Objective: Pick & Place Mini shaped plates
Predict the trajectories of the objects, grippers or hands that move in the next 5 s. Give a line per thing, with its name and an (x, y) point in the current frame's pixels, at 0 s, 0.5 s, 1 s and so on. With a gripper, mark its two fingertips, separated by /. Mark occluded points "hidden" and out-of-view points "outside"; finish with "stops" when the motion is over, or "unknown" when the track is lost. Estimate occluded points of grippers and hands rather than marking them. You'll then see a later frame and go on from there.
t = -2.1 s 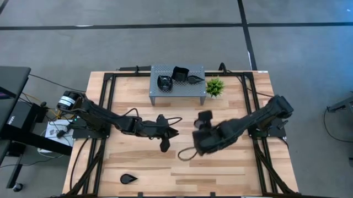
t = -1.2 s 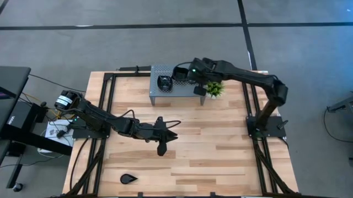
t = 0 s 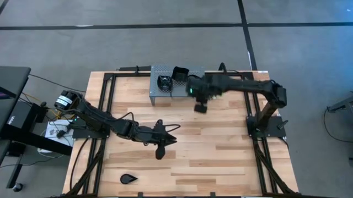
black teardrop mini plate: (128, 179) (128, 179) (128, 179) (128, 179) (128, 179) (129, 182) (131, 185) (133, 186) (141, 181) (166, 156) (176, 134)
robot's left gripper: (176, 139)/(177, 142) (175, 146)/(175, 149) (147, 169)/(147, 171) (127, 171)/(127, 175) (127, 170)/(127, 174) (126, 175)/(127, 180) (128, 177)/(129, 181) (129, 180)/(129, 185) (136, 178)/(136, 178) (167, 150)/(167, 150) (174, 131)/(174, 131)
robot's right gripper: (198, 98)/(199, 95) (211, 140)/(210, 137) (204, 157)/(203, 154) (201, 152)/(200, 149) (201, 152)/(200, 149) (201, 152)/(200, 149) (201, 152)/(200, 149) (201, 152)/(200, 149) (198, 146)/(198, 143) (194, 151)/(192, 147) (178, 151)/(176, 144)

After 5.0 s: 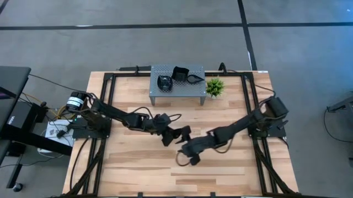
black teardrop mini plate: (176, 133) (175, 137) (175, 137) (177, 137) (181, 134) (201, 118) hidden hidden hidden (195, 79) (195, 79)
robot's left gripper: (174, 131)/(174, 131) (171, 134)/(171, 134) (172, 134)/(172, 135) (173, 133)/(174, 134) (173, 132)/(174, 133) (174, 131)/(174, 132) (174, 127)/(175, 128) (174, 127)/(175, 128) (174, 127)/(175, 128) (167, 117)/(168, 118) (138, 114)/(138, 115)
robot's right gripper: (178, 151)/(176, 145) (175, 146)/(173, 142) (175, 143)/(174, 142) (175, 142)/(175, 142) (179, 142)/(179, 142) (199, 116)/(199, 116) (195, 82)/(195, 82) (191, 79)/(191, 78) (189, 84)/(190, 81) (204, 106)/(204, 102) (221, 116)/(222, 112)

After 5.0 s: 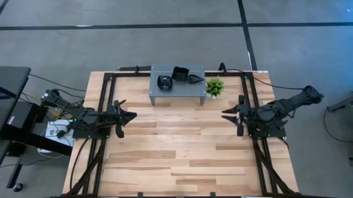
robot's left gripper: (137, 114)/(138, 115) (133, 115)/(133, 117) (137, 121)/(137, 122) (139, 122)/(139, 124) stops

